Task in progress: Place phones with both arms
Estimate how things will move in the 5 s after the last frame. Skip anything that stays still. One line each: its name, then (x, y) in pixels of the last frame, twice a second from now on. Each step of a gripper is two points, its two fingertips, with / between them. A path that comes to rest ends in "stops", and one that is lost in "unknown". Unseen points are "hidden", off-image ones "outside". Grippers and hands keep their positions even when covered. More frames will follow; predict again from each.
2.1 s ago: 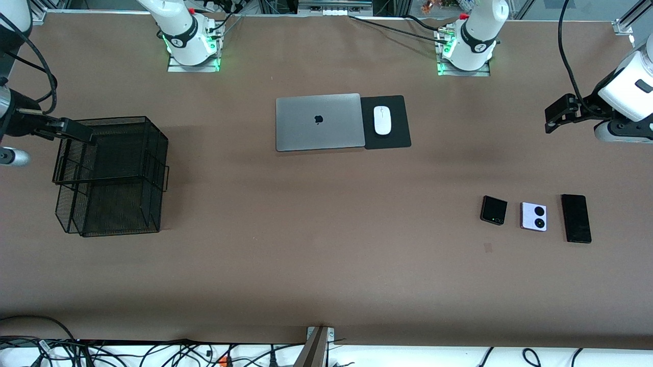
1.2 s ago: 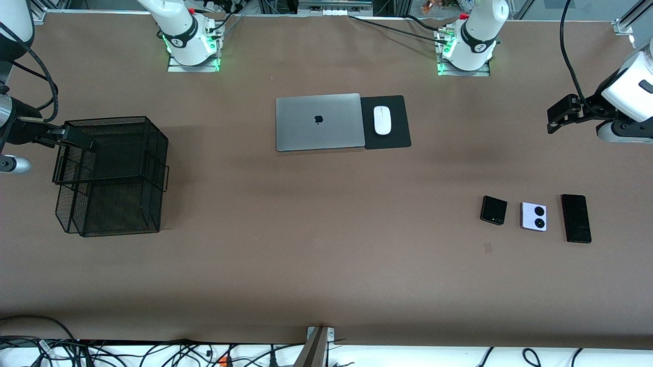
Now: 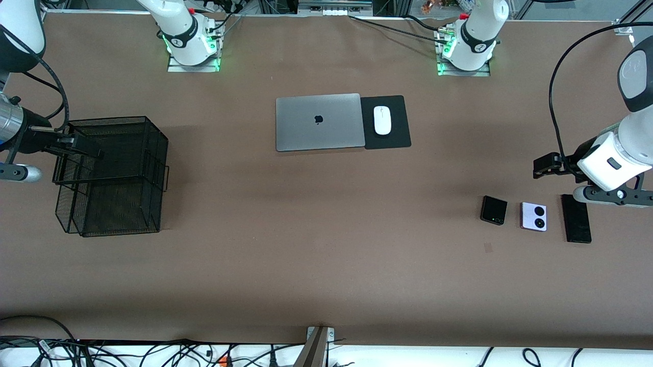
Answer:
small black folded phone: (494, 210) (494, 210) (494, 210) (494, 210) (494, 210) (494, 210) (494, 210) (494, 210) (488, 211) (481, 213) hidden
robot's left gripper: (535, 175)/(574, 178) (532, 174)/(571, 178) (506, 202)/(541, 208) (486, 218)/(515, 225) (480, 211)/(507, 218) (477, 205)/(503, 211) (481, 204)/(507, 210) (482, 205)/(504, 210) (481, 206)/(502, 212) (451, 208)/(474, 212) (399, 202)/(423, 207)

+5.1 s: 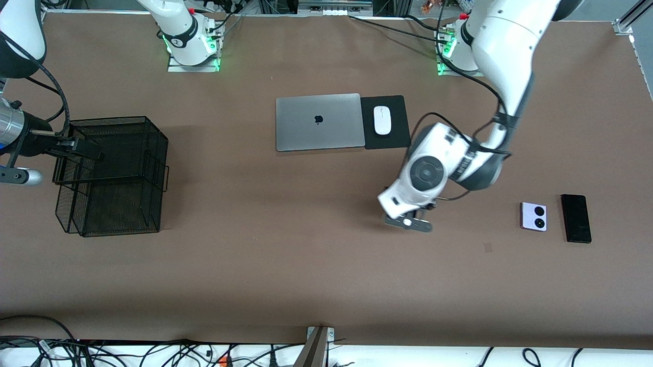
robot's left gripper: (393, 200)/(416, 205) (326, 174)/(347, 182) (320, 194)/(341, 201) (311, 202)/(332, 207) (309, 209)/(336, 214) (336, 211)/(364, 216) (384, 211)/(413, 222) (426, 216)/(455, 227) (489, 223)/(518, 239) (511, 216)/(538, 229) (530, 220)/(560, 231)

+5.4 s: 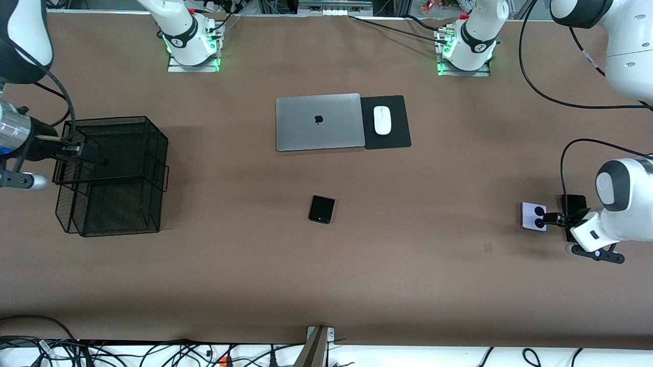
robot's left gripper: (544, 221)/(573, 227) (525, 223)/(552, 226) (521, 218)/(548, 221) (521, 217)/(548, 220) (522, 215)/(549, 220) (520, 215)/(547, 219) (519, 215)/(546, 219) (521, 215)/(544, 219) (521, 216)/(545, 220) (526, 218)/(551, 223) (520, 219)/(545, 225)
robot's right gripper: (68, 159)/(104, 164) (141, 173)/(176, 177) (222, 189)/(250, 203) (279, 200)/(305, 212) (298, 210)/(324, 218) (306, 209)/(332, 216) stops

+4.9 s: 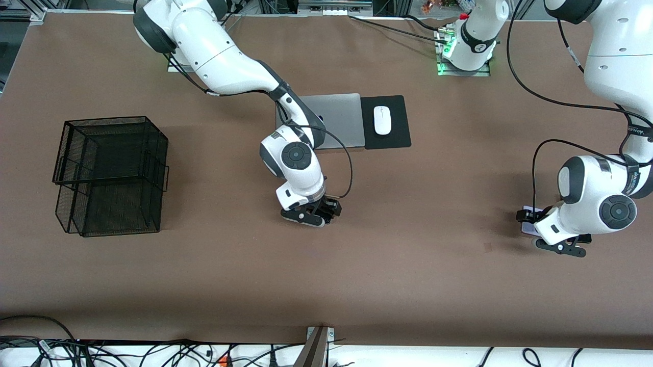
small black folded phone: (321, 209) (321, 209) (321, 209) (293, 205) (243, 197) (181, 184) (109, 167) (69, 158) (70, 157) (74, 157) (76, 158)
lilac folded phone: (534, 220) (534, 221) (535, 221) (535, 222) (536, 223) (533, 224) (527, 226) (508, 226) (471, 224) (444, 220) hidden
robot's left gripper: (520, 219)/(545, 224) (521, 219)/(546, 224) (521, 219)/(546, 225) (522, 220)/(547, 225) (523, 221)/(548, 227) (523, 222)/(548, 227) (517, 223)/(543, 228) (496, 225)/(522, 228) (457, 226)/(483, 225) (417, 220)/(441, 216) (372, 210)/(395, 205)
robot's right gripper: (307, 210)/(332, 216) (308, 210)/(333, 216) (310, 211)/(331, 217) (306, 209)/(327, 214) (254, 202)/(279, 206) (129, 185)/(158, 183) (67, 168)/(95, 163) (54, 165)/(81, 162) (59, 164)/(84, 163) (66, 162)/(89, 162) (65, 165)/(89, 165)

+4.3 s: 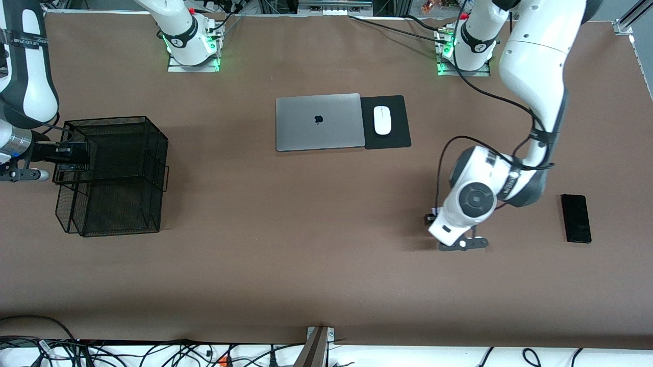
small black folded phone: (73, 156) (75, 158) (79, 159) (88, 160) stops
lilac folded phone: (444, 220) hidden hidden hidden hidden hidden (316, 201) stops
robot's left gripper: (431, 222)/(456, 219) (385, 214)/(408, 209) (348, 206)/(372, 202) (317, 203)/(340, 202) (307, 198)/(329, 198) (302, 200)/(329, 200) (312, 206)/(339, 205) (349, 209)/(377, 213) (406, 218)/(433, 225) (480, 223)/(510, 235) (543, 229)/(575, 237)
robot's right gripper: (62, 162)/(87, 161) (65, 165)/(88, 165) (67, 165)/(91, 165) (62, 165)/(91, 165) (57, 169)/(89, 166) (60, 174)/(93, 172) (77, 177)/(110, 174) (94, 178)/(128, 173) (152, 184)/(185, 180) (232, 196)/(263, 195) (279, 204)/(308, 204)

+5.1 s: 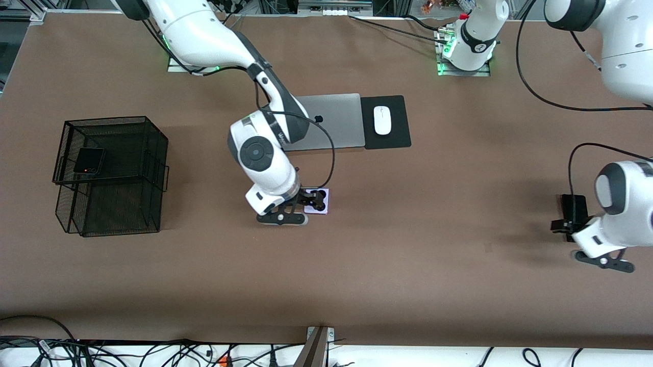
lilac folded phone: (316, 201) (316, 201) (316, 201) (316, 201) (316, 201) (316, 201) (316, 201) (291, 199) (201, 192) (110, 192) (93, 199)
robot's left gripper: (554, 230)/(587, 237) (574, 227)/(606, 230) (574, 230)/(604, 231) (571, 230)/(599, 230) (564, 228)/(591, 228) stops
robot's right gripper: (285, 206)/(313, 207) (297, 208)/(324, 208) (298, 206)/(325, 207) (303, 204)/(329, 206) (302, 204)/(329, 206) (302, 204)/(329, 206) (304, 204)/(327, 206) (289, 201)/(312, 205) (178, 193)/(208, 197) (89, 201)/(119, 198) (83, 206)/(110, 203)

